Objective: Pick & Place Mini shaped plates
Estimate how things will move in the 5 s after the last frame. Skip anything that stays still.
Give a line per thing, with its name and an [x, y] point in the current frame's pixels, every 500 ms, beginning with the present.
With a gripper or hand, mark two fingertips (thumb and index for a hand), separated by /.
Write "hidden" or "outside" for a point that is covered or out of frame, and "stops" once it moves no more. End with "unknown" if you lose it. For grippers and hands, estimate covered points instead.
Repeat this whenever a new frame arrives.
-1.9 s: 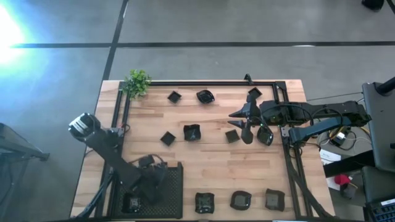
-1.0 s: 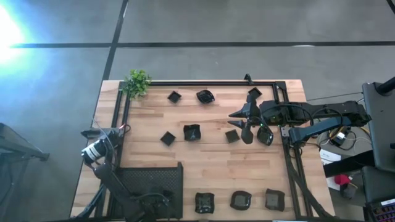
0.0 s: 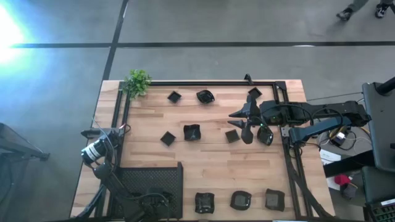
passer-by's hand: outside outside outside outside outside outside outside [70, 4]/[73, 9] [39, 56]/[44, 67] [5, 84]/[9, 93] [9, 145]/[15, 153]
robot's left gripper: [160, 209]/[160, 209] [160, 209]/[160, 209] [161, 209]/[161, 209] [161, 208]/[160, 211] [161, 208]/[160, 212] [167, 180]/[167, 184] [164, 152]/[166, 154] [154, 133]/[157, 134] [160, 133]/[162, 134] stops

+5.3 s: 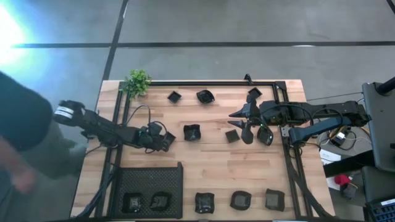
small black square plate: [168, 138] [169, 138] [168, 146] [162, 162] [155, 174] [148, 181] stops
robot's left gripper: [163, 136]/[165, 137] [164, 137]/[164, 137] [164, 144]/[164, 144] [161, 157]/[161, 157] [152, 173]/[152, 173] [148, 176]/[148, 176] [147, 176]/[147, 176] [147, 175]/[147, 176] [147, 175]/[147, 177] [150, 171]/[151, 172] [160, 153]/[160, 154]

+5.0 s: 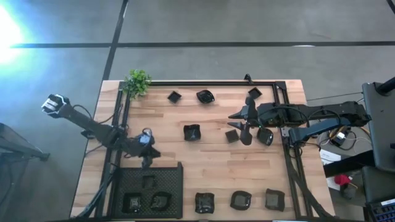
black wavy-edged square plate: [192, 133] [192, 133] [192, 133] [192, 133] [192, 133] [192, 133] [192, 133] [190, 134] [182, 128] [168, 134] [153, 156]
robot's left gripper: [160, 153]/[160, 154] [165, 138]/[166, 139] [171, 132]/[172, 134] [178, 127]/[180, 128] [182, 126]/[184, 127] [181, 126]/[184, 127] [183, 127]/[185, 128] [184, 127]/[184, 127] [178, 117]/[178, 117] [161, 123]/[161, 123] [151, 152]/[151, 152]
robot's right gripper: [227, 123]/[228, 118] [220, 127]/[221, 122] stops

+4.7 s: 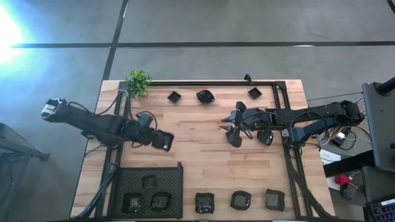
black wavy-edged square plate: [164, 140] [146, 167] [134, 187] [131, 200] stops
robot's left gripper: [158, 132]/[158, 132] [147, 160]/[147, 160] [140, 176]/[140, 176] [140, 193]/[140, 193] [141, 196]/[141, 196] [140, 195]/[140, 195] [140, 194]/[140, 194] [139, 192]/[139, 192] stops

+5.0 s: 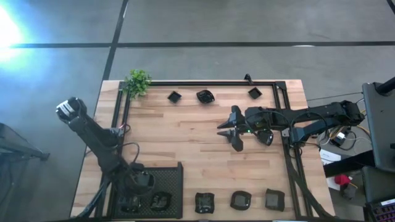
small black square plate: [232, 136] [232, 136] [232, 136] [232, 136] [232, 136] [232, 136] [232, 136] [232, 136] [230, 134] [219, 124] [207, 117]
robot's left gripper: [138, 191]/[137, 194] [153, 173]/[153, 176] [159, 152]/[160, 155] [161, 148]/[162, 151] [161, 148]/[162, 151] [161, 148]/[162, 151] [161, 148]/[162, 151] [161, 148]/[162, 151] [161, 148]/[162, 151] [161, 147]/[162, 150] [169, 130]/[171, 133]
robot's right gripper: [217, 133]/[217, 128] [221, 138]/[221, 133] [230, 133]/[232, 129] [237, 129]/[240, 127] [238, 130]/[241, 128] [238, 132]/[241, 130] [236, 132]/[239, 131] [233, 133]/[236, 131] [234, 133]/[234, 133] [222, 122]/[222, 122] [208, 110]/[208, 110]

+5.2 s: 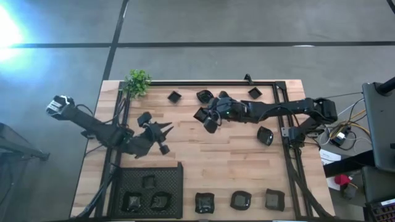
small black square plate: [201, 115] [190, 115] [190, 118] [189, 118] [189, 117] [188, 117] [188, 117] [188, 117] [188, 116] [177, 129] [167, 142]
robot's left gripper: [171, 123]/[173, 126] [177, 118]/[179, 121] [180, 113]/[182, 116] [182, 114]/[184, 116] [181, 114]/[183, 116] [181, 114]/[183, 117] [181, 114]/[182, 115] [182, 114]/[182, 114] [181, 114]/[181, 114] [177, 115]/[177, 115] [162, 135]/[163, 135]
robot's right gripper: [202, 110]/[202, 110] [191, 110]/[191, 109] [190, 112]/[190, 112] [190, 112]/[190, 112] [190, 112]/[190, 112] [189, 111]/[189, 111] [189, 111]/[189, 111] [189, 111]/[189, 111] [188, 117]/[190, 112] [196, 116]/[198, 109] [205, 118]/[207, 112]

